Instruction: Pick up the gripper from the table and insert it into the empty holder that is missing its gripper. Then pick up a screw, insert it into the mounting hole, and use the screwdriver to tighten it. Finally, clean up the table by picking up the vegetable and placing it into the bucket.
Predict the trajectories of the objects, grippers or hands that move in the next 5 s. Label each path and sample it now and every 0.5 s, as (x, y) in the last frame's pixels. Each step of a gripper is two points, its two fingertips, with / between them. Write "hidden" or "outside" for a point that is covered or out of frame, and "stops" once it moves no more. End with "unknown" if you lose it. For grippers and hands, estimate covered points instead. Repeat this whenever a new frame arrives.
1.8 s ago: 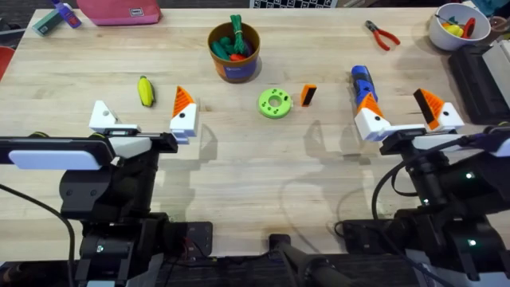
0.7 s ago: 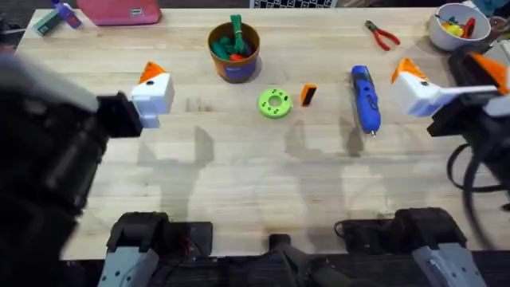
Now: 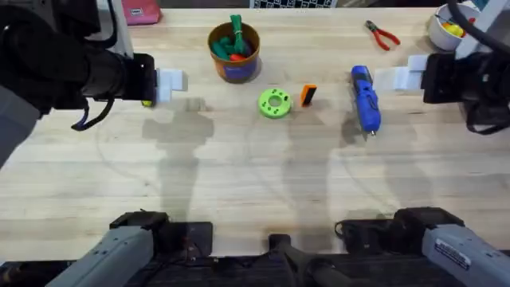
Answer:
left gripper: (86, 78)/(169, 73) (83, 78)/(155, 77) (87, 80)/(145, 82) (120, 90)/(150, 91) (119, 79)/(138, 82) (99, 61)/(134, 63) (88, 56)/(144, 57) (86, 63)/(160, 61) (84, 69)/(176, 65) (107, 69)/(200, 82) (136, 68)/(226, 103)

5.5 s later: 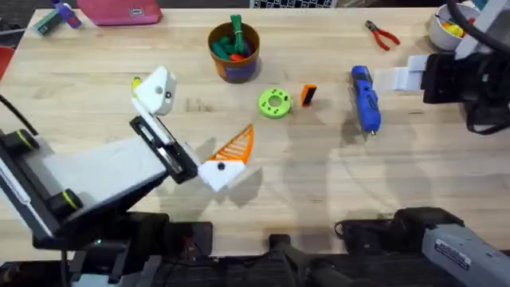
left gripper: (166, 67)/(253, 124) (191, 90)/(260, 147) (202, 107)/(260, 160) (216, 120)/(263, 183) stops
right gripper: (384, 80)/(443, 75) (384, 80)/(443, 75) (384, 80)/(443, 75) (384, 80)/(443, 75) (384, 80)/(443, 75) (384, 80)/(443, 75) (384, 80)/(443, 75) (355, 83)/(409, 81) (326, 87)/(375, 86) (296, 90)/(341, 92) (295, 91)/(337, 93)

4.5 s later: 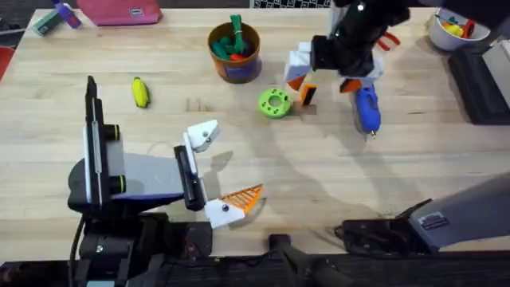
orange gripper finger with black pad: (308, 95) (308, 95) (308, 95) (308, 95) (308, 95) (312, 66) (300, 48) (268, 77) (256, 122) (248, 139) (240, 141)
right gripper: (296, 90)/(341, 92) (295, 91)/(337, 93) (294, 92)/(333, 93) (294, 93)/(328, 94) (305, 94)/(317, 95) (306, 63)/(314, 69) (290, 51)/(305, 59) (268, 79)/(280, 89) (262, 122)/(269, 131) (258, 137)/(264, 145) (251, 137)/(257, 146)

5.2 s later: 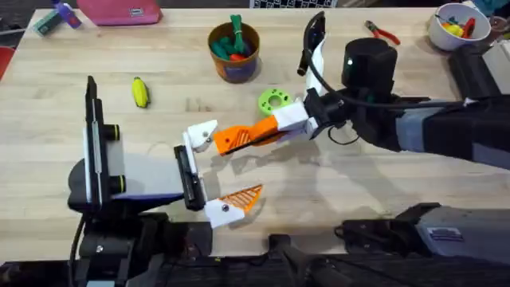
orange gripper finger with black pad: (236, 140) (230, 138) (233, 140) (230, 136) (219, 137) (215, 136) stops
left gripper: (217, 121)/(263, 184) (215, 120)/(262, 182) (215, 120)/(262, 182) (215, 120)/(262, 182) (214, 120)/(262, 181) (214, 120)/(262, 181) (214, 119)/(262, 180) (213, 118)/(261, 179) (213, 118)/(261, 177) (218, 120)/(261, 177) (243, 132)/(262, 180)
right gripper: (247, 136)/(253, 144) (243, 133)/(249, 143) (245, 136)/(252, 147) (241, 133)/(247, 143) (233, 135)/(238, 144) (228, 134)/(234, 143) (225, 133)/(232, 142) (223, 132)/(231, 141) (222, 131)/(229, 140) (220, 128)/(229, 140) (217, 121)/(233, 139)

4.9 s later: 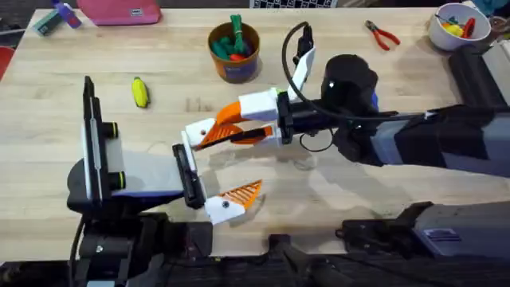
right gripper: (216, 122)/(231, 140) (222, 117)/(241, 136) (277, 95)/(306, 112) (288, 87)/(333, 86) (280, 96)/(309, 79) (279, 101)/(295, 86) (281, 102)/(291, 92) (281, 102)/(289, 94) stops

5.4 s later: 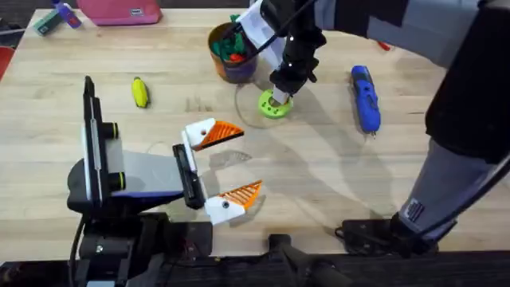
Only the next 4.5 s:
small black screw: hidden hidden hidden (288, 78) (298, 45) hidden hidden hidden hidden hidden
right gripper: (284, 100)/(288, 96) (283, 100)/(287, 96) (283, 98)/(287, 94) (287, 77)/(291, 74) (297, 45)/(301, 42) (261, 69)/(265, 65) (230, 102)/(232, 99) (209, 127)/(210, 123) (204, 132)/(206, 128) (202, 134)/(203, 130)

